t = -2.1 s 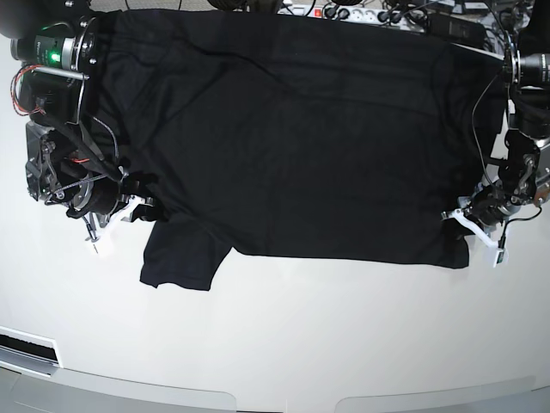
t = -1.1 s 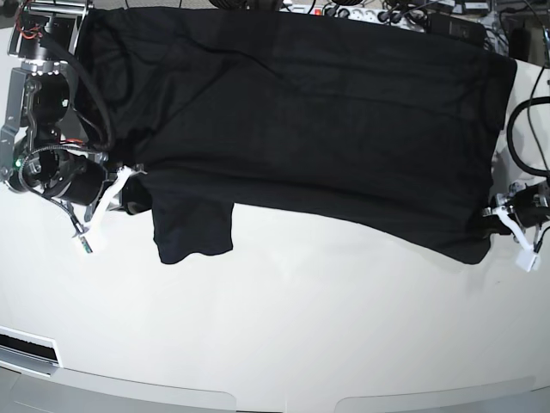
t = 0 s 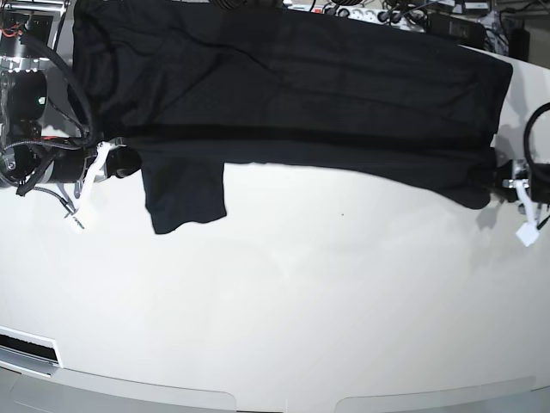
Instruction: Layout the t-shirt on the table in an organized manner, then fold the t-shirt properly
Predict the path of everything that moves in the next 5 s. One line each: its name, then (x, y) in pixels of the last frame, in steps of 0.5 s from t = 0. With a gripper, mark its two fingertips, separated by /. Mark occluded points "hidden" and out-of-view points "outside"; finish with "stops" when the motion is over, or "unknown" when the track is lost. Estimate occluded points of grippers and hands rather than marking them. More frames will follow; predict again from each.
black t-shirt: (286, 96) (286, 95) (286, 94) (286, 93) (287, 92) (290, 89) (296, 85) stops
robot's left gripper: (478, 179)/(477, 179) (477, 153)/(476, 153) (476, 152)/(464, 155) (473, 154)/(461, 156) (467, 153)/(455, 155) (468, 158)/(456, 161) (475, 173)/(464, 178) (516, 205)/(509, 214) (516, 204)/(509, 213) (514, 201)/(507, 209) (524, 146)/(515, 153)
robot's right gripper: (140, 167)/(137, 168) (143, 141)/(141, 143) (157, 184)/(133, 194) (181, 201)/(157, 199) (182, 202)/(175, 202) (201, 157)/(200, 158) (215, 70)/(214, 72) (198, 55)/(190, 60) (194, 56)/(172, 81) (178, 93)/(177, 93) (189, 98)/(188, 99)

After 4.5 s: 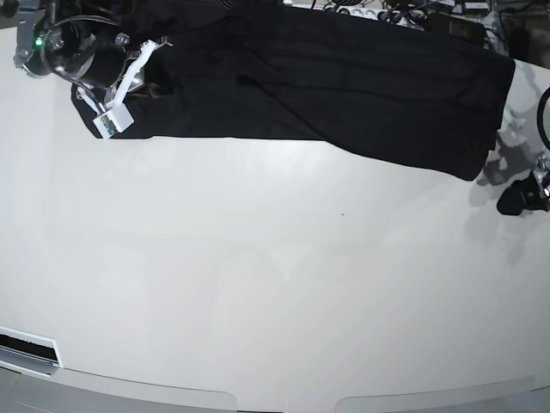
robot's left gripper: (514, 201)/(507, 209) (524, 146)/(515, 153) (524, 110)/(513, 117) (516, 180)/(503, 183) (481, 176)/(463, 175) (458, 161)/(458, 161) (496, 168)/(495, 168) (485, 132)/(485, 132) (499, 138)/(499, 138) (537, 174)/(521, 174) outside/(548, 123)
robot's right gripper: (178, 93)/(177, 93) (189, 98)/(188, 99) (187, 104)/(186, 104) (190, 105)/(189, 105) (190, 107)/(189, 108) (189, 114)/(188, 115) (188, 118)/(187, 119) (188, 124)/(187, 125) (189, 122)/(188, 122) (197, 150)/(196, 150) (197, 147)/(196, 148)

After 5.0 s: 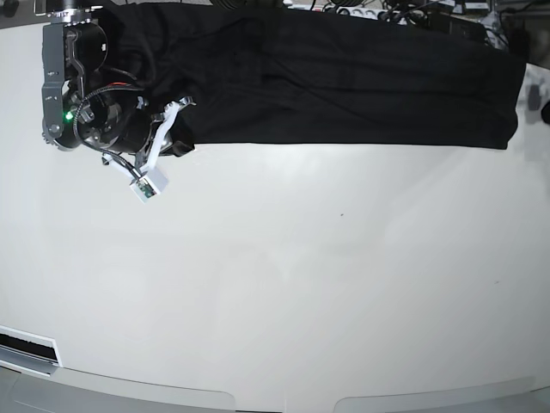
black t-shirt: (299, 79) (299, 79) (299, 79) (298, 79) (298, 79) (315, 84) (338, 91) (327, 89) (300, 84) (297, 84) (293, 85)
robot's left gripper: outside/(548, 123) (534, 111)/(516, 112) (513, 113)/(496, 114) (516, 98)/(500, 100) (499, 101)/(487, 103) (511, 118)/(510, 118) outside (501, 133)/(500, 132) (432, 119)/(431, 118) (376, 117)/(364, 104) (418, 151)/(418, 150)
robot's right gripper: (197, 147)/(196, 148) (196, 147)/(195, 147) (196, 147)/(195, 147) (197, 147)/(196, 148) (202, 150)/(201, 150) (203, 149)/(202, 149) (202, 149)/(202, 150) (204, 152)/(203, 152) (214, 152)/(214, 153) (214, 151)/(213, 152) (204, 193)/(195, 199)

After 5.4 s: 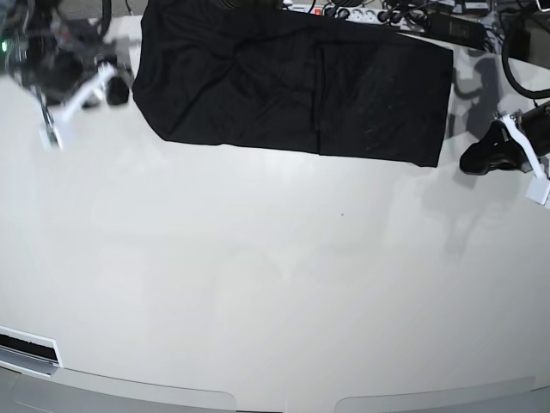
black t-shirt: (290, 85) (290, 85) (290, 85) (292, 91) (292, 97) (291, 105) (290, 114) (293, 104) (297, 100) (297, 102) (293, 116)
robot's left gripper: (473, 167)/(473, 167) (473, 169)/(473, 169) (473, 169)/(473, 169) (473, 169)/(473, 169) (473, 169)/(473, 169) (473, 170)/(472, 170) (472, 171)/(472, 171) (468, 168)/(467, 168) (397, 128)/(396, 128) (324, 61)/(324, 61) (349, 94)/(349, 94)
robot's right gripper: (130, 110)/(105, 115) (151, 83)/(128, 82) (221, 65)/(201, 68) (239, 73)/(236, 74) (155, 119)/(151, 121) (170, 151)/(166, 153) (308, 127)/(304, 130) (394, 76)/(368, 126) (330, 171)/(329, 172) (330, 171)/(329, 173) (277, 178)/(276, 179)

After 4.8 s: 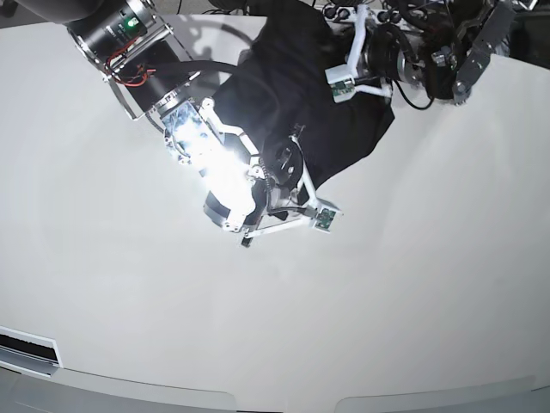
black t-shirt: (298, 103) (297, 131) (308, 142) (307, 143) (317, 133) (328, 121) (329, 121) (329, 121) (331, 120) (330, 125) (322, 138)
robot's left gripper: (330, 52)/(330, 51) (374, 168)/(374, 168) (362, 216)/(362, 216) (363, 184)/(362, 183) (366, 181)/(365, 181) (357, 182)/(356, 182) (320, 90)/(320, 89) (312, 72)/(312, 71) (318, 65)/(318, 65) (327, 51)/(327, 51) (334, 51)/(334, 51)
robot's right gripper: (300, 182)/(300, 183) (256, 158)/(256, 159) (222, 199)/(221, 200) (240, 169)/(239, 170) (267, 107)/(266, 108) (283, 163)/(282, 164) (300, 183)/(279, 206) (289, 181)/(279, 193) (294, 202)/(293, 205) (275, 215)/(273, 217) (247, 264)/(233, 275)

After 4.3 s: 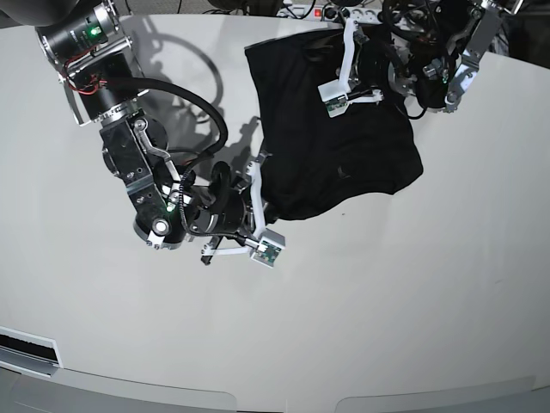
black t-shirt: (333, 120) (325, 133) (317, 145) (309, 157) stops
robot's left gripper: (322, 56)/(321, 55) (329, 53)/(329, 53) (337, 51)/(337, 51) (332, 56)/(332, 55) (351, 123)/(351, 122) (434, 147)/(433, 147) (434, 142)/(433, 142) (417, 123)/(417, 123) (389, 28)/(389, 28) outside outside
robot's right gripper: (286, 207)/(284, 209) (260, 239)/(248, 250) (241, 264)/(228, 275) (253, 258)/(236, 274) (237, 190)/(236, 191) (229, 102)/(228, 103) (266, 91)/(265, 92) (264, 97)/(263, 98) (186, 38)/(186, 39) outside outside

